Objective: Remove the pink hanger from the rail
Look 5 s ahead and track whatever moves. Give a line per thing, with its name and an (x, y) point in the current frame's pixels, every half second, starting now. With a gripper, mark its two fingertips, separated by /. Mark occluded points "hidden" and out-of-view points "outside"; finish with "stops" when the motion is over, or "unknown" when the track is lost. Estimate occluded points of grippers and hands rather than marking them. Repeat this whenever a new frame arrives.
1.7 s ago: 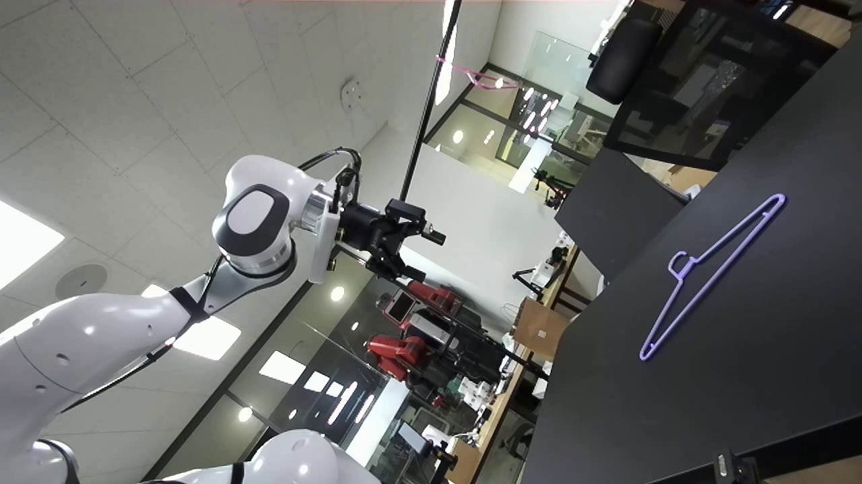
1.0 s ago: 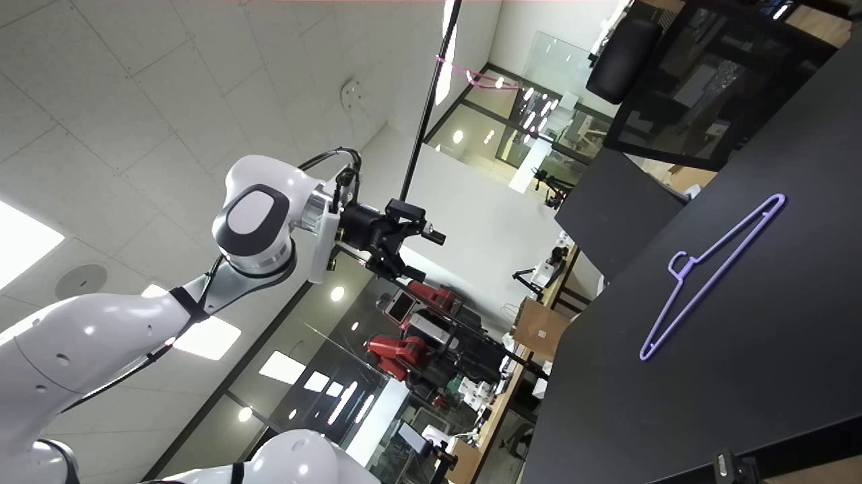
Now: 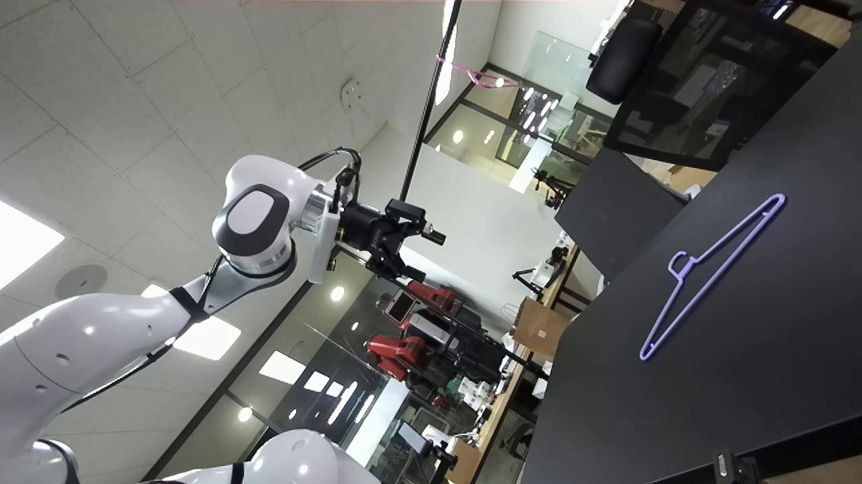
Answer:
pink hanger: (483, 79) (483, 79) (483, 79) (483, 79) (483, 79) (483, 79) (483, 77) (483, 83) (483, 92) (479, 98) (470, 102)
gripper: (443, 240)/(425, 275) (443, 240)/(425, 275) (453, 206)/(438, 247) (479, 124)/(472, 169) (472, 62)/(473, 104) (469, 36)/(468, 74) (478, 47)/(472, 79) (470, 59)/(463, 87) (472, 72)/(468, 87) (469, 84)/(468, 86) (458, 86)/(457, 88)

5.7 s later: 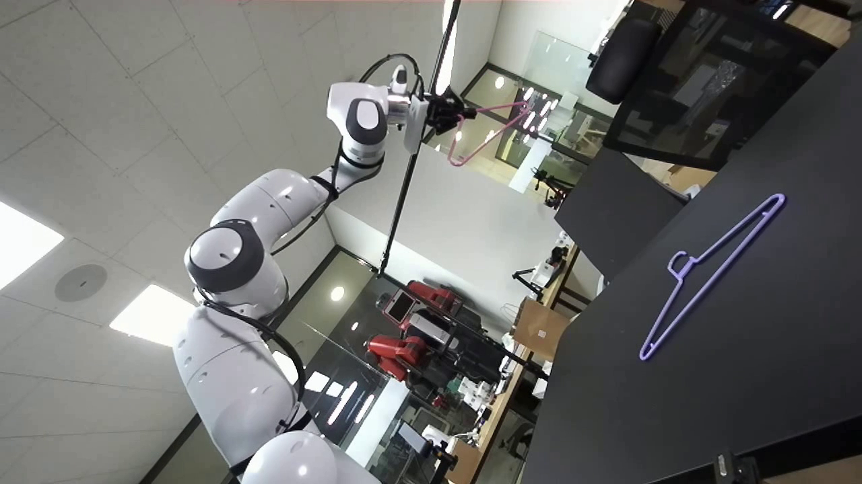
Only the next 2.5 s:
pink hanger: (480, 128) (541, 125) (699, 118) (759, 123) (804, 131) (848, 138)
gripper: (475, 112)/(475, 114) (530, 110)/(529, 112) (670, 99)/(669, 102) outside outside (843, 116)/(825, 141)

